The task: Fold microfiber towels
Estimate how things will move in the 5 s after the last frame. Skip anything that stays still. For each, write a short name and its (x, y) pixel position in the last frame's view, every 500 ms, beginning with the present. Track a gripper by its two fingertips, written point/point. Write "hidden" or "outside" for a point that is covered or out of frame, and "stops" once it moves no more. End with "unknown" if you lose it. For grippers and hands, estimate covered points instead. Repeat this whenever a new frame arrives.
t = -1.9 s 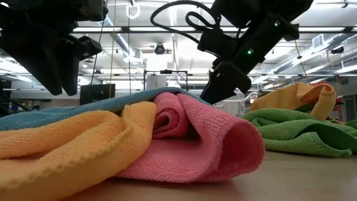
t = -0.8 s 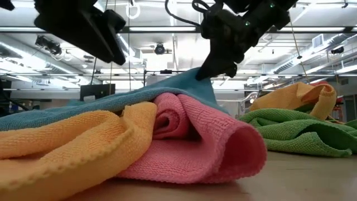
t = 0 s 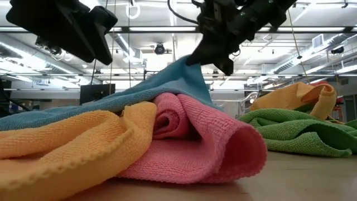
blue microfiber towel: (128, 99) (127, 98) (129, 96) (132, 92) (133, 89) (133, 85) (133, 84) (132, 83) (129, 78) (125, 72) (123, 68)
robot's left gripper: (109, 62)/(91, 59) (77, 56)/(55, 52) (86, 44)/(71, 41) (126, 28)/(120, 23) (125, 23)/(116, 16) (138, 19)/(130, 11) (162, 32)/(159, 22) (168, 47)/(167, 40) (167, 44)/(167, 43) (146, 21)/(146, 21) outside
robot's right gripper: (187, 65)/(187, 65) (168, 59)/(169, 60) (170, 56)/(171, 56) (171, 46)/(171, 47) (173, 43)/(173, 43) (171, 35)/(171, 35) (170, 34)/(170, 35) (170, 34)/(170, 34) (168, 30)/(168, 33) (170, 37)/(172, 48) (183, 41)/(182, 53)

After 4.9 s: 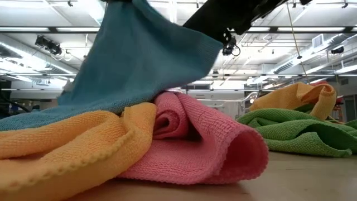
blue microfiber towel: (123, 68) (123, 70) (123, 69) (124, 60) (125, 50) (136, 40) (152, 48) (138, 51) (123, 54) (113, 64) (112, 83)
robot's left gripper: outside (123, 16)/(123, 16) (121, 20)/(121, 19) (120, 23)/(119, 22) (122, 6)/(121, 6) outside outside outside (9, 13)/outside (64, 59)/(60, 58) (87, 70)/(86, 70)
robot's right gripper: (181, 37)/(179, 50) (192, 46)/(190, 55) (213, 79)/(210, 83) (182, 78)/(185, 80) (186, 32)/(186, 33) outside (189, 7)/(189, 8) (184, 16)/(184, 16) (218, 7)/(216, 9) (179, 56)/(179, 56) (171, 76)/(171, 76)

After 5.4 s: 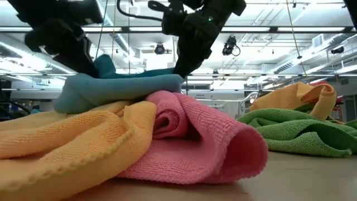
blue microfiber towel: (117, 89) (116, 95) (116, 96) (116, 96) (116, 96) (117, 91) (118, 76) (121, 69) (124, 65) (127, 61) (139, 53)
robot's left gripper: (99, 82)/(98, 82) (90, 93)/(89, 94) (91, 70)/(83, 68) (111, 84)/(97, 85) (143, 83)/(139, 98) (141, 85)/(138, 93) (137, 52)/(137, 52) (135, 36)/(135, 36) (129, 33)/(129, 33) (138, 27)/(135, 20) (149, 21)/(149, 10)
robot's right gripper: (172, 83)/(172, 83) (174, 86)/(174, 87) (171, 52)/(171, 55) (150, 37)/(152, 41) (162, 41)/(164, 42) (166, 43)/(168, 43) (163, 22)/(162, 27) (149, 26)/(152, 32) (155, 52)/(156, 52) (160, 31)/(160, 31) (169, 15)/(169, 16)

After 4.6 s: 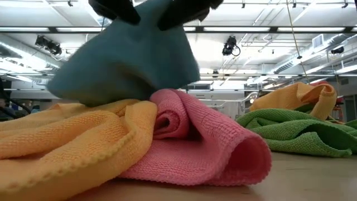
blue microfiber towel: (127, 60) (142, 51) (153, 54) (153, 57) (152, 57) (151, 57) (147, 59) (147, 52) (156, 36) (168, 36) (164, 45)
robot's left gripper: (140, 32)/(139, 24) (151, 24)/(153, 14) (170, 17)/(174, 9) (177, 17)/(182, 9) (170, 30)/(171, 28) (166, 27)/(166, 26) (158, 33)/(158, 33) (156, 29)/(156, 29) outside outside (163, 3)/(163, 3)
robot's right gripper: (161, 27)/(161, 27) (168, 13)/(169, 13) (175, 19)/(176, 19) (180, 26)/(181, 26) (183, 28)/(183, 29) (181, 29)/(182, 33) (192, 67)/(192, 68) (204, 60)/(203, 60) outside outside (204, 18)/(204, 18)

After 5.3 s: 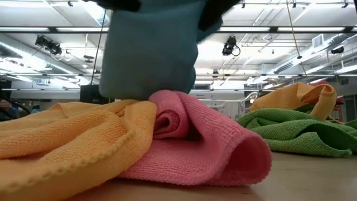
blue microfiber towel: (153, 49) (136, 56) (124, 63) (121, 69) (119, 76) (118, 83) (117, 87) (112, 90) (107, 91) (110, 92) (119, 95)
robot's left gripper: (135, 7)/(134, 5) (106, 35)/(103, 34) (80, 59)/(74, 58) (60, 67)/(33, 62) (81, 89)/(67, 90) (66, 90)/(54, 93) (72, 69)/(60, 68) (94, 55)/(88, 54) (92, 55)/(85, 52) (116, 77)/(110, 76) (134, 86)/(130, 86)
robot's right gripper: (200, 26)/(199, 26) (193, 25)/(192, 26) (185, 59)/(184, 59) (168, 63)/(168, 63) (158, 54)/(158, 54) (156, 70)/(156, 71) (154, 70)/(151, 75) (160, 65)/(156, 73) (176, 42)/(171, 51) (175, 18)/(169, 29) (162, 5)/(155, 20)

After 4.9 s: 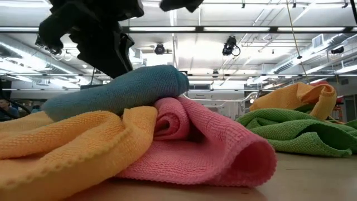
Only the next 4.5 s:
blue microfiber towel: (119, 95) (120, 96) (120, 96) (136, 106) (132, 102) (129, 105) stops
robot's left gripper: (134, 86)/(131, 86) (136, 90)/(134, 91) (140, 91)/(139, 92) (138, 92)/(136, 93) (124, 77)/(119, 76) (104, 104)/(88, 111) (100, 106)/(84, 112) (130, 83)/(112, 79) (148, 92)/(143, 108) (145, 100)/(144, 120)
robot's right gripper: outside/(161, 12) (142, 32)/(143, 42) (121, 57)/(126, 60) (155, 104)/(157, 103) (151, 76)/(153, 78) (158, 89)/(160, 90) (159, 64)/(160, 67) (156, 48)/(155, 51) (163, 52)/(167, 50) (164, 49)/(168, 47)

